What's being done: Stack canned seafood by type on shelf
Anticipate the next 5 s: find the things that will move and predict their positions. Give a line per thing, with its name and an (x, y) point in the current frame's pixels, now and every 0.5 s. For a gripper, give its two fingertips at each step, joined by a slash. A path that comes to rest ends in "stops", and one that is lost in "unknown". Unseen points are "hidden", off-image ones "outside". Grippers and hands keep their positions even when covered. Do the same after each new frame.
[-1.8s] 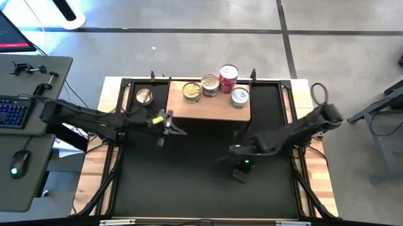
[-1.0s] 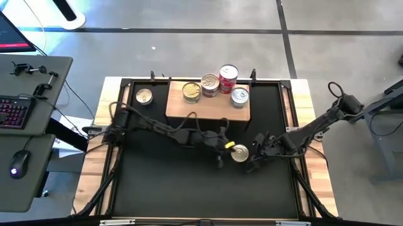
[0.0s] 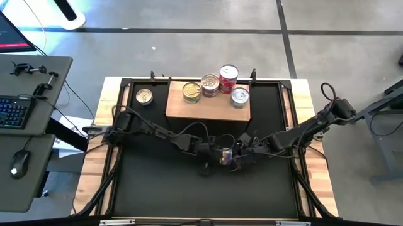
small pink-labelled can with pull tab: (226, 156) (225, 159) (224, 158) (224, 156) (224, 155) (224, 156) (221, 156) hidden hidden (230, 74) (213, 77)
left gripper: (224, 151)/(222, 153) (203, 146)/(202, 148) (183, 142)/(182, 144) (179, 147)/(178, 149) (176, 150)/(175, 152) stops
right gripper: (228, 166)/(226, 148) (227, 164)/(225, 146) (223, 166)/(221, 148) (223, 163)/(221, 146) (223, 162)/(222, 146) (224, 163)/(222, 148) (222, 164)/(219, 149) (216, 128)/(214, 113) (210, 83)/(209, 68) (222, 83)/(224, 67) (211, 86)/(215, 69)

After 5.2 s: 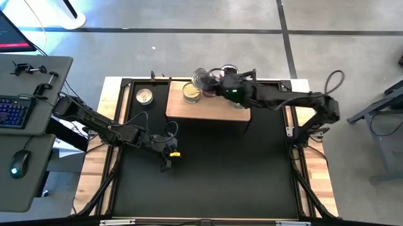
small pink-labelled can with pull tab: (201, 78) (205, 77) (208, 74) (207, 75) (207, 75) (208, 75) (209, 75) (209, 76) (207, 76) (209, 78) (211, 80)
right gripper: (201, 87)/(205, 71) (203, 86)/(208, 70) (206, 83)/(211, 67) (205, 83)/(211, 67) (205, 84)/(210, 68) (206, 84)/(211, 68) (206, 84)/(212, 68) (206, 85)/(212, 68) (205, 86)/(211, 68) (206, 87)/(213, 67) (208, 97)/(212, 75)

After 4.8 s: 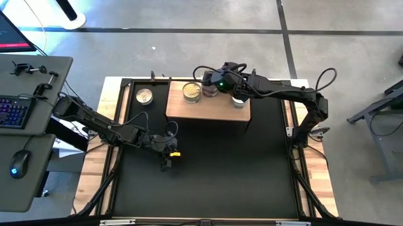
small pink-labelled can with pull tab: (144, 97) (144, 97) (144, 97) hidden hidden hidden (140, 125) (140, 146) hidden hidden hidden
left gripper: (176, 151)/(175, 153) (185, 137)/(184, 139) (149, 85)/(154, 99) (145, 86)/(153, 100) (141, 89)/(151, 102) (139, 99)/(148, 113) (139, 117)/(144, 132) (144, 137)/(140, 153) (163, 164)/(152, 175) (179, 161)/(170, 172) (194, 158)/(187, 170)
right gripper: (207, 89)/(214, 67) (208, 109)/(210, 88) (237, 126)/(239, 109) (238, 143)/(239, 125) (239, 152)/(240, 134) (239, 151)/(240, 134) (239, 151)/(240, 132) (238, 151)/(239, 133) (238, 152)/(239, 134) (234, 161)/(234, 142) (229, 170)/(230, 150)

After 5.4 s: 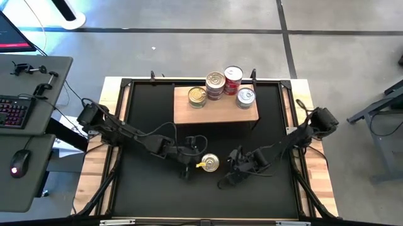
small pink-labelled can with pull tab: (210, 163) (209, 163) (209, 164) (208, 164) (202, 164) (200, 165) (200, 166) (200, 166) (200, 165) (200, 161) hidden
left gripper: (207, 155)/(201, 169) (206, 156)/(202, 168) (206, 157)/(202, 167) (206, 158)/(203, 166) (198, 157)/(195, 163) (183, 159)/(182, 163) (173, 158)/(172, 160) (168, 153)/(167, 155) (164, 143)/(164, 145) (160, 128)/(160, 130) (159, 120)/(159, 122)
right gripper: (226, 178)/(227, 157) (222, 175)/(222, 156) (219, 173)/(217, 155) (215, 170)/(213, 154) (211, 170)/(207, 155) (207, 171)/(201, 155) (205, 172)/(197, 155) (204, 173)/(196, 156) (204, 172)/(196, 157) (203, 168)/(196, 154) (213, 120)/(211, 104)

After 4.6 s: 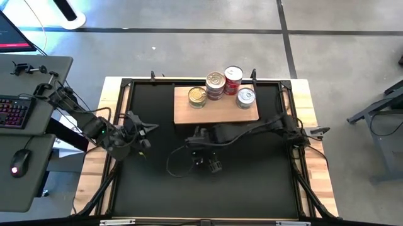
small pink-labelled can with pull tab: (200, 160) hidden (216, 71) (214, 73) (214, 73) (213, 73) (213, 74) (214, 75) (216, 77) stops
left gripper: (159, 125)/(159, 127) (159, 119)/(159, 121) (159, 117)/(159, 118) (159, 117)/(159, 118) (159, 117)/(159, 118) (159, 117)/(159, 118) (159, 117)/(159, 118) (159, 117)/(159, 118) (159, 117)/(159, 118) (159, 118)/(159, 119) (163, 123)/(163, 124)
right gripper: (203, 168)/(196, 153) (215, 108)/(214, 92) (217, 80)/(217, 64) (214, 81)/(215, 65) (214, 81)/(214, 66) (213, 82)/(214, 66) (213, 82)/(213, 67) (215, 83)/(214, 68) (215, 87)/(215, 69) (215, 93)/(214, 71) (215, 104)/(215, 82)

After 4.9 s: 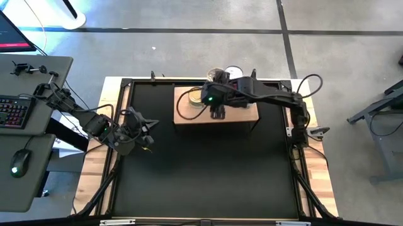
left gripper: (159, 121)/(159, 122) (179, 131)/(179, 132) (192, 137)/(191, 139) (174, 128)/(174, 129) (161, 124)/(161, 125) (161, 126)/(161, 127) stops
right gripper: (212, 102)/(211, 79) (227, 112)/(232, 91) (239, 121)/(248, 103) (238, 127)/(246, 113) (237, 131)/(245, 118) (245, 136)/(249, 124) (252, 140)/(253, 128) (255, 141)/(255, 127) (256, 139)/(255, 124) (254, 133)/(254, 120) (253, 132)/(254, 121)

